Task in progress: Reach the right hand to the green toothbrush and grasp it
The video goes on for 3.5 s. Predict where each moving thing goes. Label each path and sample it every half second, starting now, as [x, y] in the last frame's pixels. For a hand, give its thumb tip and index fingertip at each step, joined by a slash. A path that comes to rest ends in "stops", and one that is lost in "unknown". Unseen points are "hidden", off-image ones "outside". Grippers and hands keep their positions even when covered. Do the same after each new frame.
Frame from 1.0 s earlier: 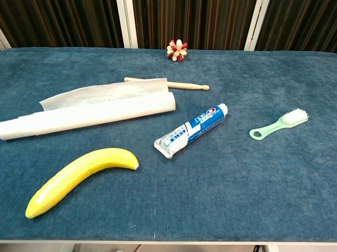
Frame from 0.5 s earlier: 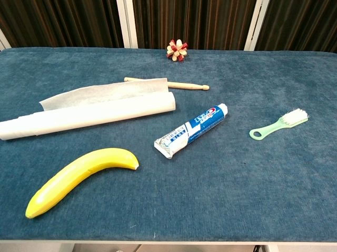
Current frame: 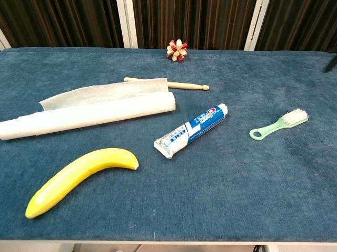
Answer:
green brush with white bristles: [280, 124] [280, 124] [280, 124] [279, 123] [279, 121] [278, 112] [255, 66] hidden
black and silver robot hand: [336, 101]/[325, 71] [297, 119]/[271, 89] [283, 131]/[265, 110] [273, 129]/[265, 119] [273, 127]/[270, 120] [272, 118]/[269, 110] [250, 71]/[245, 62] outside

